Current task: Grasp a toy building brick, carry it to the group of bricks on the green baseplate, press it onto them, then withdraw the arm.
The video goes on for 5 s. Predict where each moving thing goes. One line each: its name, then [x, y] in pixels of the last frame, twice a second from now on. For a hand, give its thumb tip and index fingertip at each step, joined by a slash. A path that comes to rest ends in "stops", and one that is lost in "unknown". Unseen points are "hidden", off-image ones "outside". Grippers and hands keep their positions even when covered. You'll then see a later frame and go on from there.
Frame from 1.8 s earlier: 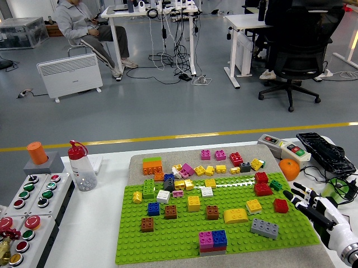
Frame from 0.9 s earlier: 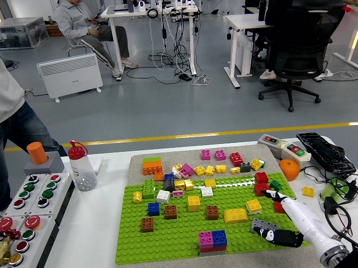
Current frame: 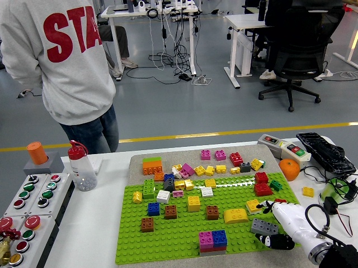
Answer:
long gray toy brick: [265, 228] [265, 228] [265, 227] [265, 225] [258, 218] [234, 212] [213, 226] [212, 232] stops
white and black robot hand: [256, 235]/[257, 207] [260, 234]/[261, 209] [262, 234]/[262, 212] [263, 232]/[262, 213] [256, 224]/[256, 208] [233, 219]/[231, 201] [214, 234]/[208, 216] [214, 240]/[207, 222] stops

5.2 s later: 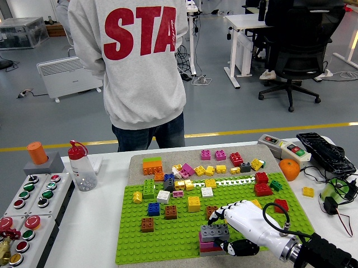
white and black robot hand: [216, 241]/[209, 223] [218, 242]/[207, 218] [216, 244]/[205, 218] [214, 244]/[201, 215] [211, 240]/[198, 205] [207, 227]/[199, 209] [209, 232]/[201, 230] [207, 235]/[200, 234] [207, 238]/[200, 236] stops

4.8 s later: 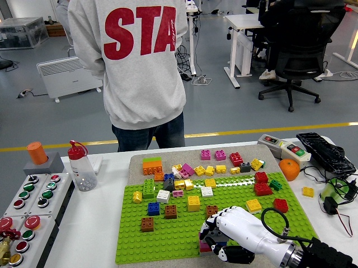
white and black robot hand: [206, 239]/[200, 238] [205, 240]/[199, 240] [205, 240]/[199, 240] [204, 242]/[198, 242] [204, 243]/[198, 243] [204, 234]/[198, 235] [231, 201]/[224, 200] [269, 199]/[264, 180] [279, 213]/[275, 186] [273, 216]/[271, 189] [274, 214]/[272, 192]

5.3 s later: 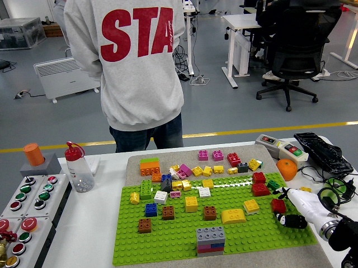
small red toy brick: [278, 206] [278, 206] [279, 207] [277, 203] [260, 195] [228, 204] [215, 217] [206, 224] [204, 229] [205, 229] [205, 232]
white and black robot hand: [275, 213]/[274, 193] [274, 214]/[272, 195] [274, 212]/[271, 197] [271, 207]/[268, 194] [254, 200]/[249, 186] [223, 210]/[215, 195] [210, 224]/[202, 209] [201, 232]/[192, 218] [199, 237]/[191, 222] [199, 237]/[191, 224] [199, 241]/[190, 228]
human hand with bracelet on the left: outside outside outside outside outside [112, 133]/[108, 138] [106, 114]/[108, 122] outside outside outside outside

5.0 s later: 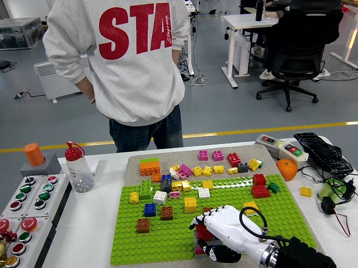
small red toy brick: [205, 232] [205, 232] [204, 231] [204, 232] [203, 233] [206, 237] [211, 242] hidden hidden hidden hidden
white and black robot hand: [199, 241]/[190, 228] [199, 241]/[190, 228] [198, 239]/[189, 226] [197, 241]/[188, 228] [197, 241]/[188, 229] [197, 243]/[188, 230] [197, 243]/[189, 231] [197, 242]/[189, 230] [201, 210]/[189, 189] [222, 168]/[219, 140] [284, 131]/[280, 124]
human hand with bracelet on the left: outside outside outside outside outside outside outside outside [89, 114]/[88, 121] [84, 104]/[81, 107] outside
human hand with watch on the right: outside outside outside outside outside outside outside outside [178, 95]/[189, 104] [124, 116]/[120, 124] outside

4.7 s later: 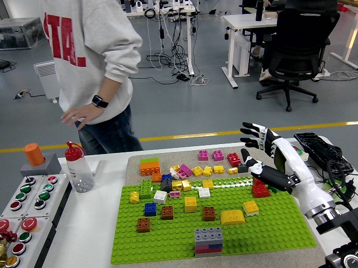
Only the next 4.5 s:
white and black robot hand: [243, 150]/[243, 124] [312, 119]/[304, 125] [350, 151]/[335, 147] [354, 162]/[337, 152] [357, 170]/[339, 157] [357, 171]/[340, 158] [357, 174]/[341, 163] [357, 173]/[340, 163] [357, 170]/[339, 162] [354, 166]/[337, 162]

